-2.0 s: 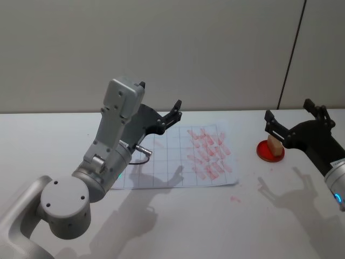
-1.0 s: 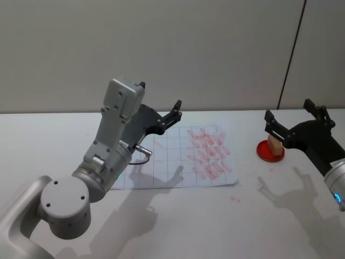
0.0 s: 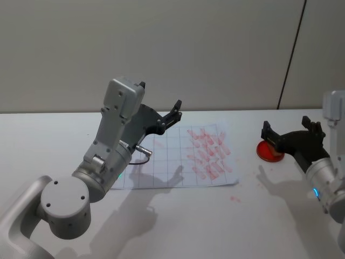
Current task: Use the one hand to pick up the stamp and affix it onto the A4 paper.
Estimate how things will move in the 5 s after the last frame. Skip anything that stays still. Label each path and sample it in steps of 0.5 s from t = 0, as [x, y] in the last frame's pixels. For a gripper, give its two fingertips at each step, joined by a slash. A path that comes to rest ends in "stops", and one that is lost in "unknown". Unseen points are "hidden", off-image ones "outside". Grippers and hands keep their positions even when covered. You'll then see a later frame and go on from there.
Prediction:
wooden stamp: [275, 146] [275, 146] [275, 146] [274, 145] [274, 145] [273, 146] [278, 148] [277, 141] [262, 117] [232, 118] [208, 135]
robot's right gripper: [265, 126]/[301, 121] [268, 133]/[302, 129] [267, 137]/[300, 133] [265, 139]/[293, 135] [268, 142]/[281, 139] [270, 143]/[277, 142] [275, 147]/[282, 146] [276, 139]/[283, 138] [255, 105]/[263, 104] [226, 109]/[233, 107] [203, 132]/[210, 130]

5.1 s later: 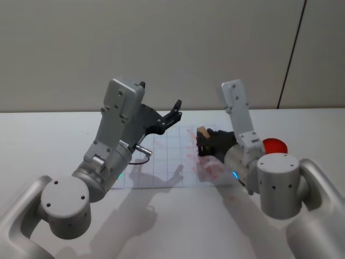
wooden stamp: [204, 139] [199, 149] [198, 152] [197, 152] [197, 154] [198, 151] [203, 131] [224, 105] [255, 109] [275, 125] [275, 138]
robot's right gripper: [200, 135]/[207, 133] [194, 148]/[201, 145] [196, 151]/[202, 148] [193, 152]/[199, 150] [193, 158]/[199, 156] [194, 159]/[201, 157] [193, 130]/[200, 128] [217, 99]/[225, 98] [255, 106]/[263, 105] [270, 124]/[278, 124] [270, 137]/[278, 136]

